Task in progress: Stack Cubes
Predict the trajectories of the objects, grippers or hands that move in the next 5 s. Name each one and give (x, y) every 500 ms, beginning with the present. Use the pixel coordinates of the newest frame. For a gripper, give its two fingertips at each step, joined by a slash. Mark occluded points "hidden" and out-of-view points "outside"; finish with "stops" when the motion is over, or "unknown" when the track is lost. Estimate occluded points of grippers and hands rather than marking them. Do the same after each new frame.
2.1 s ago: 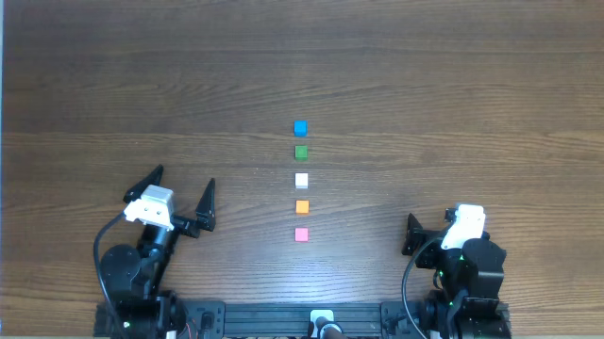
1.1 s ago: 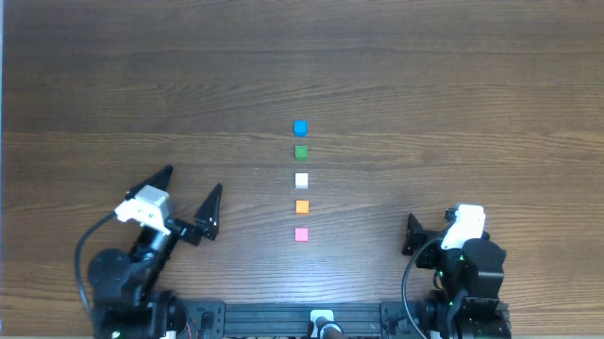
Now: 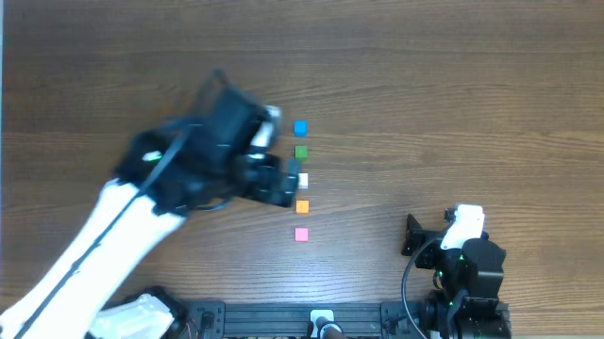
robot's left gripper: (246, 171)/(297, 182) (290, 193)/(337, 199) (292, 226)/(337, 223) (283, 237)/(326, 230) (279, 239)/(323, 238) (279, 236)/(315, 238) (286, 233)/(316, 235) (290, 237)/(317, 237) (295, 238)/(311, 238) (298, 238)/(307, 238) (297, 219)/(306, 219)

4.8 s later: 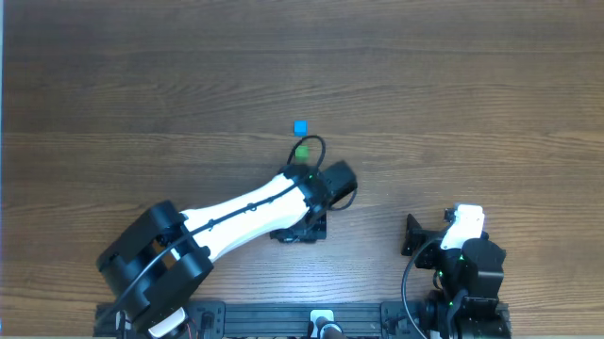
robot's left gripper: (292, 237)/(301, 238) (298, 190)/(308, 190) (299, 179)/(308, 180) (300, 181)/(309, 182) (299, 181)/(308, 181) (299, 181)/(308, 181) (299, 181)/(307, 181) (297, 181)/(306, 181) (297, 180)/(306, 180) (294, 180)/(309, 180) (288, 188)/(310, 188)

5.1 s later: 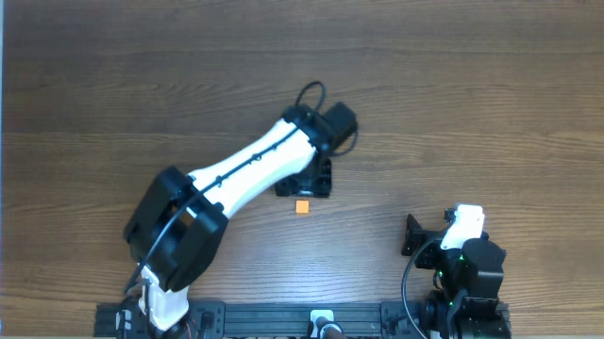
robot's left gripper: (289, 193)/(313, 194) (294, 216)/(318, 217) (294, 215)/(314, 216) (292, 216)/(312, 217) (297, 213)/(313, 214) (299, 213)/(309, 214) (299, 213)/(307, 214) (297, 191)/(307, 191) (298, 175)/(307, 175) stops

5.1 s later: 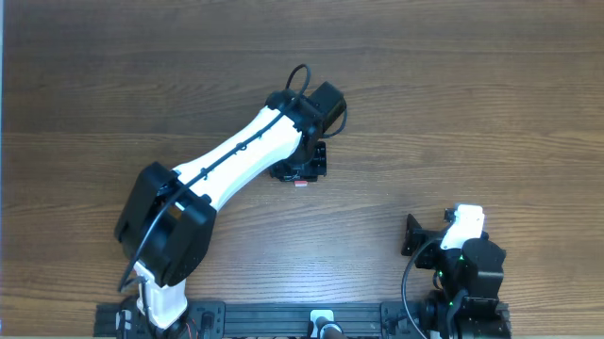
robot's left gripper: (297, 179)/(306, 179) (297, 180)/(306, 180) (297, 179)/(306, 179) (295, 179)/(308, 179) (292, 178)/(310, 178) (276, 173)/(319, 172) (214, 95)/(266, 89) (45, 103)/(122, 88) (6, 133)/(96, 126) (66, 140)/(137, 139) (108, 173)/(165, 173)

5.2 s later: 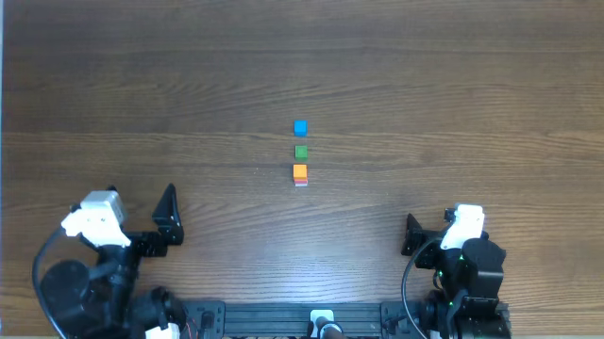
robot's left gripper: (117, 186)/(171, 185) (136, 187)/(182, 186) (154, 180)/(197, 184) (153, 175)/(198, 180) (148, 169)/(195, 175) (171, 169)/(216, 183) (169, 169)/(214, 181) (160, 174)/(204, 177) stops

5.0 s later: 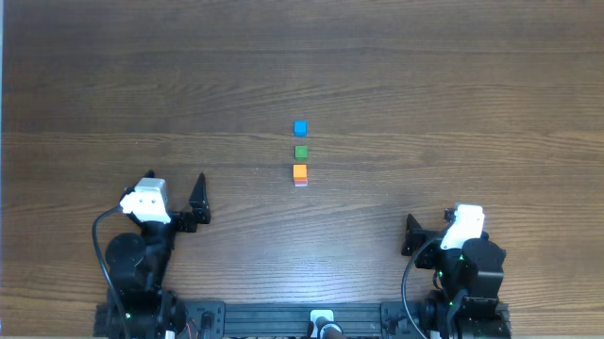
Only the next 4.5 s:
robot's right gripper: (410, 216)/(456, 220) (410, 216)/(456, 220) (410, 216)/(456, 220) (411, 220)/(458, 220) (420, 217)/(469, 219) (430, 179)/(485, 180) (406, 176)/(467, 154) (410, 143)/(473, 115) (342, 80)/(389, 55) (275, 77)/(319, 53)

